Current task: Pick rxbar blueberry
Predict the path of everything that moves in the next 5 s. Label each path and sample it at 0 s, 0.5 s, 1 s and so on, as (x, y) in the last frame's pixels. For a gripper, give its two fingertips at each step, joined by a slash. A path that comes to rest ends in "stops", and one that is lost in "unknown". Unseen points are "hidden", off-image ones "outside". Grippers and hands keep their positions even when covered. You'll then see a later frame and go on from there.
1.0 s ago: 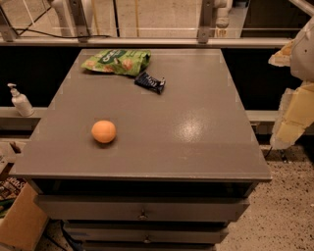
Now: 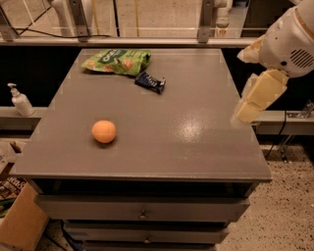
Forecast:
robot gripper: (235, 123)/(239, 56) (201, 107)/(218, 52) (191, 104)/(211, 50) (186, 109)/(207, 53) (171, 112)/(196, 57) (159, 108)/(187, 59) (154, 104)/(183, 62) (150, 100)/(179, 65) (145, 101)/(174, 69) (145, 96)/(165, 74) (149, 90)/(163, 75)

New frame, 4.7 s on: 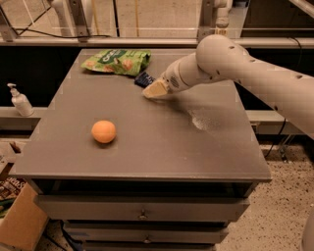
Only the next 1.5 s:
dark blue rxbar blueberry: (150, 83) (154, 82) (158, 80) (161, 79)
robot gripper: (145, 94)/(162, 76) (151, 88)/(163, 75) (157, 83)/(163, 74) (160, 79)/(163, 74)

